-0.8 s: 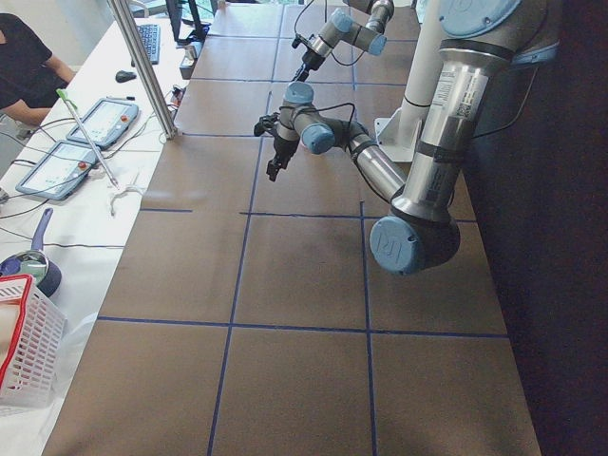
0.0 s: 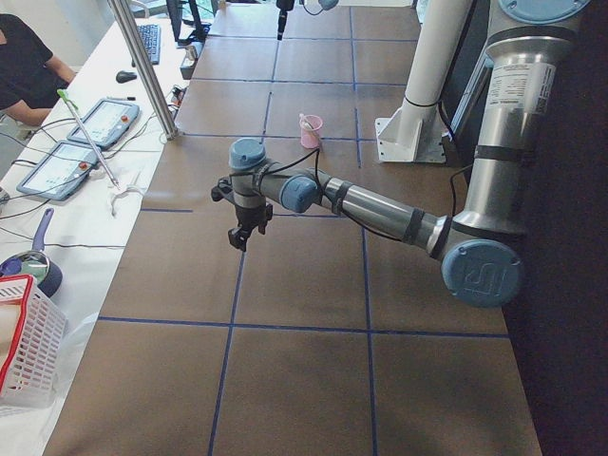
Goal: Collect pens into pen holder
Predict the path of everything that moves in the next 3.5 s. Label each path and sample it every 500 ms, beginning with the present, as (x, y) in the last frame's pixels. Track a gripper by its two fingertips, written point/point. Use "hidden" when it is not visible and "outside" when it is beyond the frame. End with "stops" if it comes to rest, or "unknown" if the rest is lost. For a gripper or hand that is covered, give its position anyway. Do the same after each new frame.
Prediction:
robot's left gripper: (243, 260)/(260, 242) (248, 298)/(262, 268) (253, 318)/(264, 285) (269, 332)/(278, 298) (270, 331)/(279, 297) (276, 332)/(285, 298) (282, 335)/(290, 301) (283, 335)/(289, 300)
robot's right gripper: (279, 35)/(280, 27) (290, 11)/(288, 2) (301, 5)/outside (309, 5)/outside stops

